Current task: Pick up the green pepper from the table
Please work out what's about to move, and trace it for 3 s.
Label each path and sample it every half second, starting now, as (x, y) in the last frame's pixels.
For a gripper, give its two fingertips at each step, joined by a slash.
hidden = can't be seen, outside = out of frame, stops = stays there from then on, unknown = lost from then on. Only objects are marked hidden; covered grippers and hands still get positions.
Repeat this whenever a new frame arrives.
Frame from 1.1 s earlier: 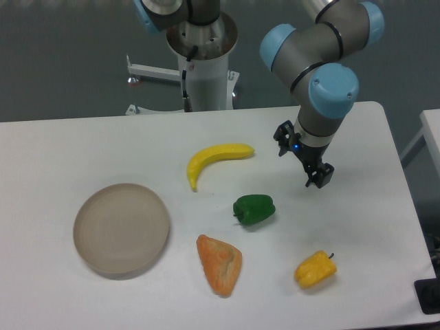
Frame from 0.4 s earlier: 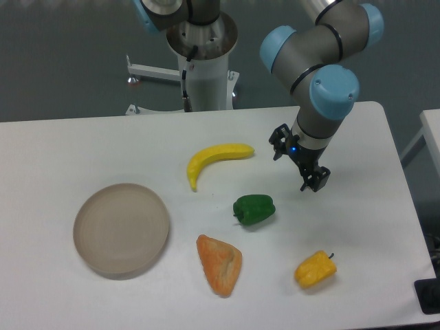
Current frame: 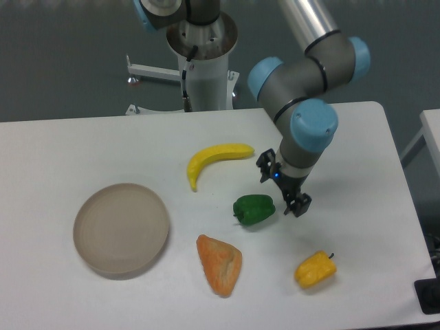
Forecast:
green pepper: (254, 210) (254, 210) (253, 209) (252, 205) (264, 189) (289, 167) (296, 164)
gripper: (290, 206)/(267, 178) (272, 223)/(252, 193) (266, 221)/(247, 191) (256, 213)/(248, 199) (261, 195)/(257, 190) (299, 166)/(293, 161) (301, 166)/(296, 161)

